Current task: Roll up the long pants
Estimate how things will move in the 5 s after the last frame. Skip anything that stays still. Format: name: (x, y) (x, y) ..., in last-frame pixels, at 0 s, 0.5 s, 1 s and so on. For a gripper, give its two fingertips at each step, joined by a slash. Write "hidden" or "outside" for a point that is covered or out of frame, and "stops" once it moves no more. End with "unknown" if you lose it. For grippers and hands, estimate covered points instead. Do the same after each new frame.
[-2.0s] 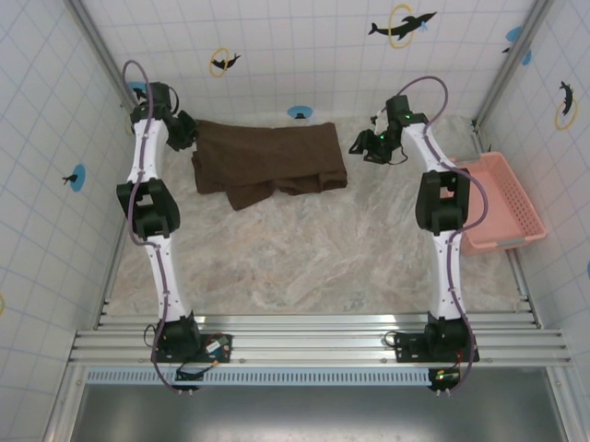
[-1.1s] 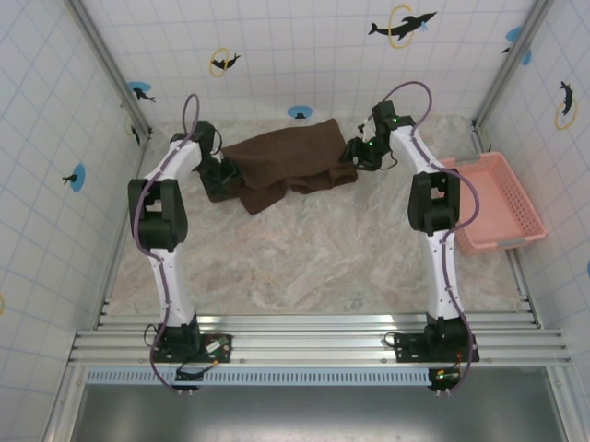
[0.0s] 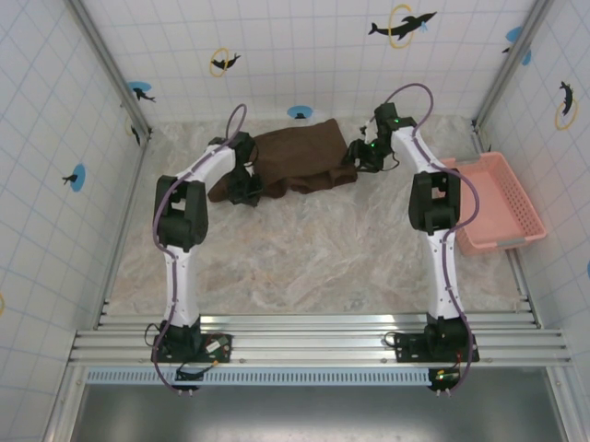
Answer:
brown long pants: (282, 161) (282, 161) (282, 162) (279, 169) (277, 174) (281, 173) (287, 174) (288, 185) (289, 196) (289, 205) (288, 206)
robot's left gripper: (255, 205)/(255, 205) (242, 185)/(242, 185) (209, 182)/(209, 182) (205, 216)/(208, 216) (176, 201)/(207, 199) (196, 207)/(224, 199) (212, 186)/(237, 174) (230, 176)/(252, 160) (214, 172)/(240, 164) (164, 168)/(195, 167) (171, 193)/(203, 194)
robot's right gripper: (343, 163)/(356, 169) (346, 168)/(356, 174) (347, 175)/(348, 175) (347, 192)/(349, 193) (349, 173)/(364, 178) (333, 169)/(343, 172) (342, 201)/(343, 201) (304, 253)/(311, 253) (297, 249)/(313, 242) (326, 274)/(330, 254) (317, 266)/(319, 253)

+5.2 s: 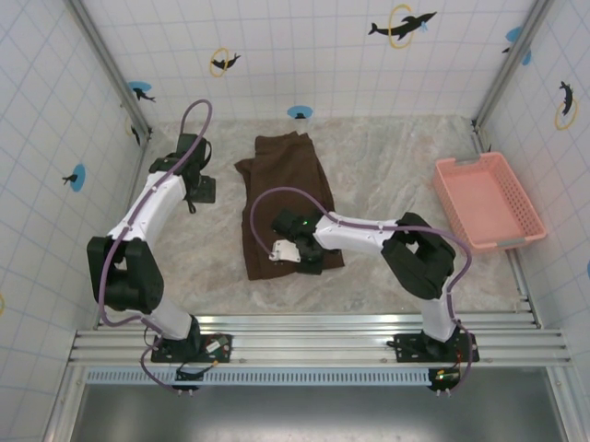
brown long pants: (288, 206) (288, 209) (286, 209) (286, 209) (285, 209) (284, 209) (283, 209) (280, 208) (276, 213) (273, 234) (274, 224)
robot's left gripper: (173, 193)/(204, 195) (175, 193)/(206, 198) (176, 185)/(210, 190) (178, 182)/(212, 186) (179, 182)/(212, 186) (181, 182)/(213, 186) (181, 181)/(214, 187) (178, 182)/(211, 186) (179, 185)/(212, 188) (174, 187)/(208, 190) (186, 193)/(216, 199)
robot's right gripper: (309, 268)/(310, 262) (293, 273)/(294, 264) (311, 279)/(313, 264) (311, 277)/(311, 260) (309, 277)/(310, 260) (300, 270)/(301, 265) (292, 274)/(293, 266) (305, 278)/(305, 265) (287, 273)/(287, 272) (280, 290)/(281, 289) (284, 253)/(285, 253)

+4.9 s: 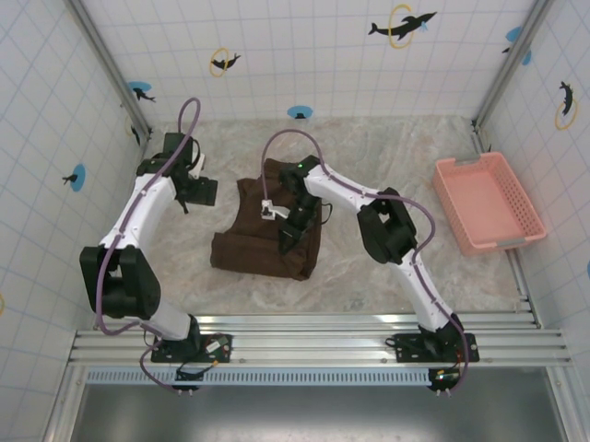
brown long pants: (274, 224) (274, 223) (274, 221) (277, 216) (278, 215) (277, 212) (275, 215) (281, 236) (283, 232) (285, 228) (287, 224)
robot's left gripper: (179, 192)/(211, 196) (216, 221)/(222, 223) (235, 245)/(239, 246) (240, 242)/(244, 242) (240, 241)/(244, 242) (239, 241)/(243, 242) (226, 225)/(244, 230) (219, 202)/(240, 208) (222, 200)/(241, 206) (244, 225)/(259, 228) (247, 221)/(262, 224)
robot's right gripper: (282, 253)/(283, 253) (282, 253)/(283, 252) (284, 250)/(285, 250) (293, 236)/(301, 222) (282, 279)/(282, 257) (281, 264)/(281, 249) (280, 260)/(280, 258) (279, 252)/(280, 252) (294, 240)/(295, 240) (299, 232)/(307, 228) (286, 264)/(291, 242)

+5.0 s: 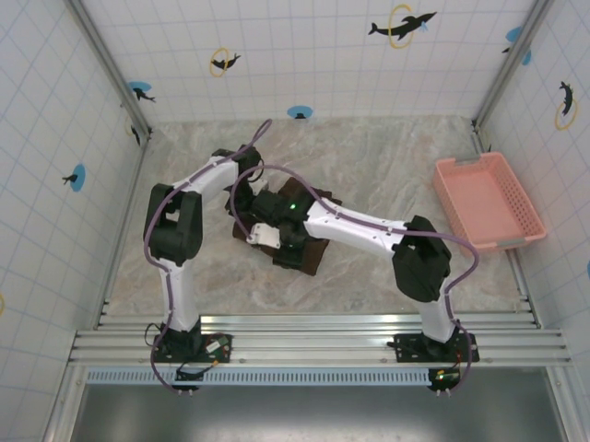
brown long pants: (287, 224) (287, 223) (284, 227) (288, 227) (298, 214) (304, 213) (310, 212) (313, 211) (313, 210) (316, 205) (324, 192)
robot's left gripper: (247, 221)/(262, 224) (247, 220)/(262, 224) (238, 210)/(258, 214) (225, 183)/(247, 188) (231, 187)/(253, 193) (263, 179)/(285, 184) (279, 189)/(300, 195) (283, 191)/(304, 196) (283, 192)/(304, 196) (283, 193)/(304, 196) (286, 185)/(307, 188)
robot's right gripper: (286, 265)/(291, 243) (290, 261)/(293, 244) (286, 253)/(287, 249) (278, 238)/(280, 238) (304, 216)/(306, 217) (308, 216)/(310, 217) (313, 213)/(319, 216) (320, 215)/(340, 200) (301, 237)/(316, 213) (318, 230)/(326, 206) (327, 216)/(331, 207)

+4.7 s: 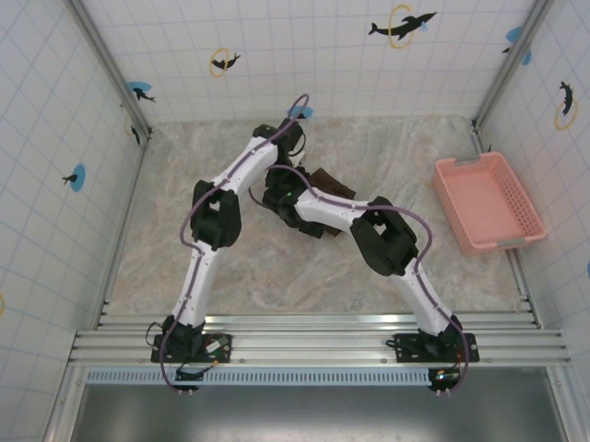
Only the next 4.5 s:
brown long pants: (318, 202) (328, 186) (369, 174) (432, 165) (484, 160) (488, 174) (476, 200) stops
robot's left gripper: (283, 192)/(304, 196) (276, 170)/(303, 172) (235, 165)/(265, 165) (234, 173)/(263, 176) (224, 174)/(253, 175) (220, 180)/(250, 180) (217, 195)/(247, 196) (199, 202)/(229, 204) (194, 218)/(223, 224) (206, 199)/(235, 209)
robot's right gripper: (323, 224)/(331, 202) (322, 214)/(328, 208) (369, 165)/(376, 166) (457, 139)/(467, 141) (485, 183)/(496, 183) (507, 185)/(519, 184) (471, 217)/(493, 215) (485, 199)/(526, 204) (440, 223)/(475, 232) (414, 210)/(448, 213)

